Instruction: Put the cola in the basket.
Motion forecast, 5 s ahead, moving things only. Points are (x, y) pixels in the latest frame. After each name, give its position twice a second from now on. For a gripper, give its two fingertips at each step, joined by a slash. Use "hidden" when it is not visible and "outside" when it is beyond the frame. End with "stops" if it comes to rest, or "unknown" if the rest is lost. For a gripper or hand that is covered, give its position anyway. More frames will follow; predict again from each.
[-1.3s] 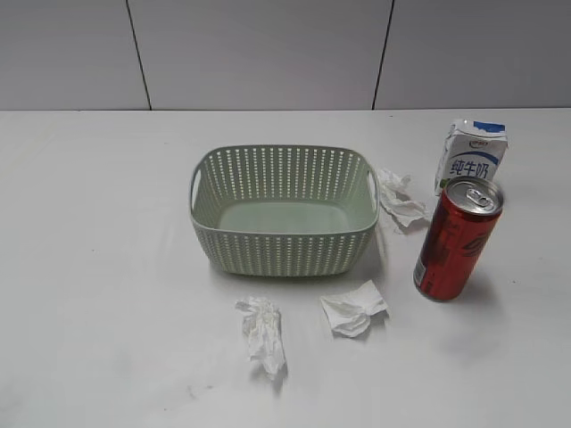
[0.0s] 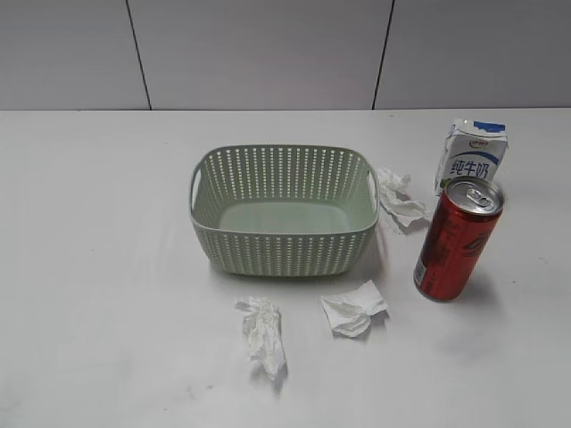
red cola can: (458, 239) (458, 239) (458, 239) (458, 239) (458, 239) (458, 235) (441, 129) (386, 137) (328, 158) (315, 188) (311, 193)
robot's right gripper: outside outside (521, 165)/outside (454, 192)/(510, 187) (438, 226)/(491, 221) (440, 227)/(489, 223) (425, 117)/(474, 113) (337, 64)/(384, 54) (303, 141)/(342, 125) (298, 178)/(334, 162) (286, 177)/(329, 160)

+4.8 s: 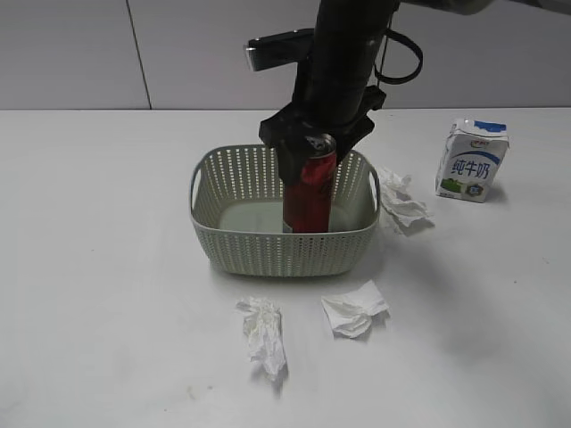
robot's right gripper: (289, 181)/(326, 167) (287, 133)/(334, 117) (406, 86)/(457, 78) (513, 128)/(569, 124) outside outside outside outside outside outside outside

